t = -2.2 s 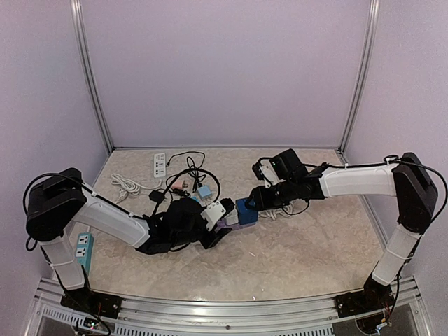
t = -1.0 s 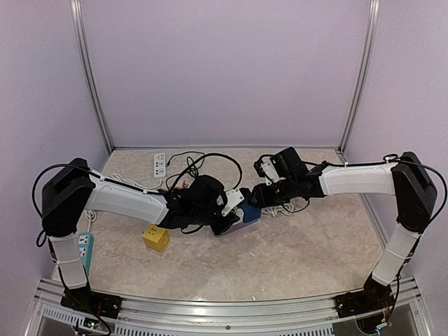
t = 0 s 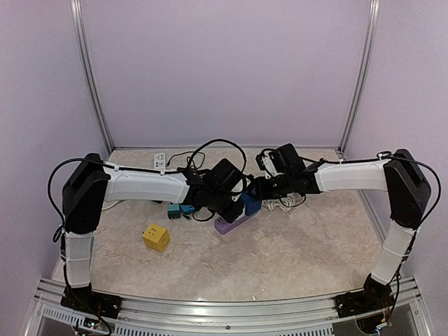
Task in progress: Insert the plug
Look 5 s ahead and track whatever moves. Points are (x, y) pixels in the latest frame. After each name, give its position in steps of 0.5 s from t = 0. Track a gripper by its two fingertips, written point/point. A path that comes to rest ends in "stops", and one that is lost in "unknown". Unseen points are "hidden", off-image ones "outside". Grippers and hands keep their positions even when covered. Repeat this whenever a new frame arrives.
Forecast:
robot's left gripper: (233, 210)/(238, 214) (235, 209)/(240, 213) (235, 207)/(240, 211) (215, 200)/(232, 218) (211, 196)/(228, 220) (154, 181)/(178, 191) (150, 196)/(172, 192) (167, 205)/(182, 201) (164, 209)/(179, 206) (160, 213)/(173, 212) (162, 211)/(172, 210)
robot's right gripper: (248, 194)/(256, 194) (249, 193)/(259, 192) (252, 194)/(263, 193) (247, 196)/(257, 195) (247, 192)/(258, 190) (249, 183)/(261, 181) (255, 183)/(267, 181) stops

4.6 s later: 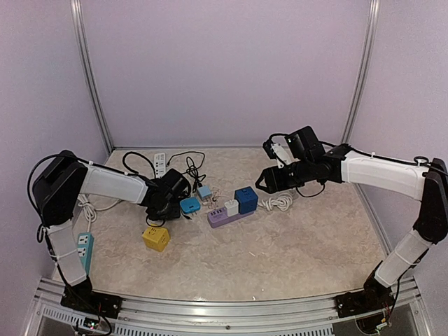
teal charger with black cable: hidden hidden hidden (195, 152) hidden hidden (133, 211) (132, 212) (131, 213) (130, 214) (128, 216)
light blue charger: (204, 192) (204, 192) (205, 193) (211, 199) stops
robot's left gripper: (160, 213)/(173, 212) (162, 211)/(173, 210) (157, 202)/(168, 204) (185, 154)/(197, 162) (176, 154)/(187, 159) (142, 169)/(169, 174) (165, 179)/(184, 181) (170, 183)/(185, 184) (174, 183)/(181, 184) (171, 185)/(179, 187) (183, 147)/(192, 156)
robot's right gripper: (256, 185)/(268, 183) (256, 186)/(268, 183) (257, 185)/(269, 182) (252, 136)/(263, 135) (251, 147)/(262, 146) (250, 156)/(263, 155) (252, 161)/(265, 159) (254, 166)/(267, 164) (254, 167)/(268, 165) (255, 167)/(269, 165) (258, 145)/(272, 141)

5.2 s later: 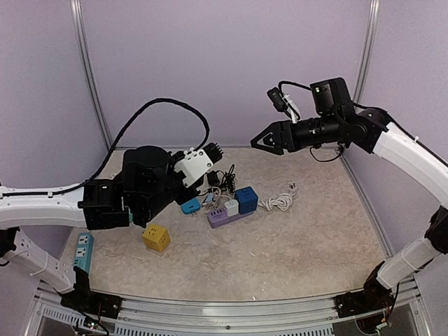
pink charger plug: hidden (211, 162) (210, 161) (219, 149) (230, 139) (231, 141) (234, 139) (233, 146) (235, 175) (235, 180) (241, 180)
robot's left gripper: (193, 155)/(202, 167) (204, 158)/(211, 171) (206, 160)/(213, 174) (181, 141)/(206, 173) (209, 151)/(220, 175) (226, 143)/(232, 159) (232, 147)/(235, 153) (229, 151)/(232, 159) (229, 178)/(233, 186) (230, 183)/(234, 191) (218, 171)/(235, 198)
robot's right gripper: (251, 144)/(263, 142) (217, 167)/(226, 166) (212, 169)/(213, 169) (220, 161)/(221, 159) (234, 147)/(233, 142) (236, 152)/(233, 146) (238, 151)/(235, 145) (240, 162)/(233, 142) (244, 173)/(239, 140) (236, 186)/(234, 171) (238, 187)/(238, 179)

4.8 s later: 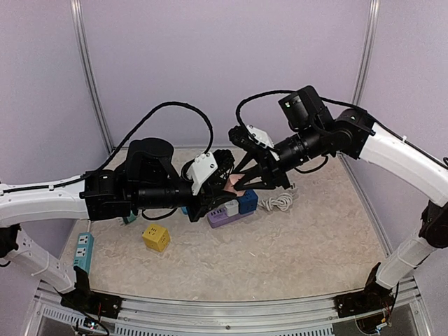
purple power strip: (230, 216) (230, 216) (230, 216) (230, 216) (230, 217) (234, 222) (237, 228) stops
dark blue cube socket: (246, 200) (246, 200) (246, 200) (246, 200) (246, 200) (250, 210) (255, 219) stops
small white charger: (232, 207) (232, 207) (232, 207) (232, 207) (232, 207) (235, 215) (237, 222) stops
pink charger plug: (235, 185) (250, 173) (265, 162) (269, 165) (270, 167) (263, 183) (256, 199) (255, 204) (255, 206) stops
robot's left gripper: (230, 185)/(234, 195) (208, 186)/(225, 207) (199, 212)/(215, 233) (201, 207)/(215, 226) (213, 210)/(221, 223) (217, 215)/(222, 226) (221, 224)/(223, 235) stops
robot's right gripper: (235, 187)/(233, 177) (250, 170)/(253, 165) (261, 158)/(265, 155) (264, 161)/(268, 157) (265, 162)/(269, 159) (266, 170)/(269, 166) (256, 198)/(256, 192) (254, 207)/(253, 202) (255, 206)/(254, 199) (256, 207)/(256, 201) (255, 212)/(254, 206)

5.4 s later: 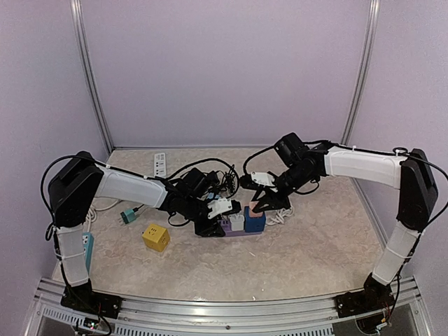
purple power strip: (237, 228) (237, 228) (240, 218) (283, 194) (307, 180) (311, 176) stops
dark blue cube socket: (255, 219) (255, 219) (256, 214) (294, 193) (314, 179) (318, 176) stops
small white charger: (237, 222) (237, 222) (240, 212) (283, 186) (305, 170) (309, 167) (309, 167) hidden hidden hidden (309, 167)
pink charger plug: (255, 209) (257, 210) (259, 204) (296, 183) (316, 169) (320, 165) (320, 165) hidden hidden hidden (320, 165)
white power strip: (160, 165) (160, 165) (160, 165) hidden (160, 165) (160, 165) (160, 165) (160, 168) (159, 169) (156, 159) (146, 119)
robot's left gripper: (221, 223)/(223, 235) (213, 218)/(217, 239) (198, 201)/(205, 226) (184, 190)/(197, 211) (155, 166)/(177, 178) (137, 186)/(163, 191) (141, 197)/(168, 203) (141, 159)/(163, 155) (150, 175)/(166, 171) (154, 174)/(164, 173) (140, 128)/(152, 128)
robot's right gripper: (255, 214)/(254, 207) (257, 213)/(257, 206) (257, 205)/(258, 199) (290, 183)/(294, 179) (317, 165)/(323, 163) (312, 171)/(333, 164) (306, 153)/(330, 147) (298, 167)/(322, 162) (299, 173)/(323, 168) (301, 171)/(325, 166) (305, 152)/(327, 148)

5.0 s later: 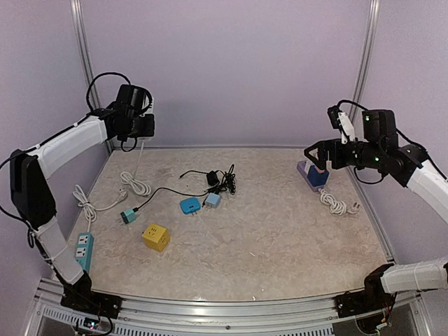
teal charger with black cable: (128, 216) (136, 223) stops
white power strip: (146, 119) (177, 79) (231, 106) (243, 110) (248, 150) (255, 178) (253, 177) (245, 166) (236, 154) (241, 152) (251, 152)
robot's left gripper: (140, 128)/(152, 128) (169, 91)/(185, 91) (221, 118)/(237, 126) (229, 123)/(245, 132) (216, 134)/(238, 160) (232, 128)/(244, 160) (244, 158)/(246, 166) (219, 144)/(226, 147) (215, 137)/(222, 137) (211, 139)/(217, 139) (145, 137)/(172, 136)
robot's right gripper: (305, 152)/(327, 148) (282, 112)/(295, 108) (257, 101)/(269, 104) (242, 108)/(244, 109) (245, 146)/(246, 142) (257, 182)/(254, 173) (252, 183)/(249, 173) (245, 174)/(258, 145) (222, 172)/(242, 150) (228, 170)/(238, 158) (286, 154)/(296, 145)

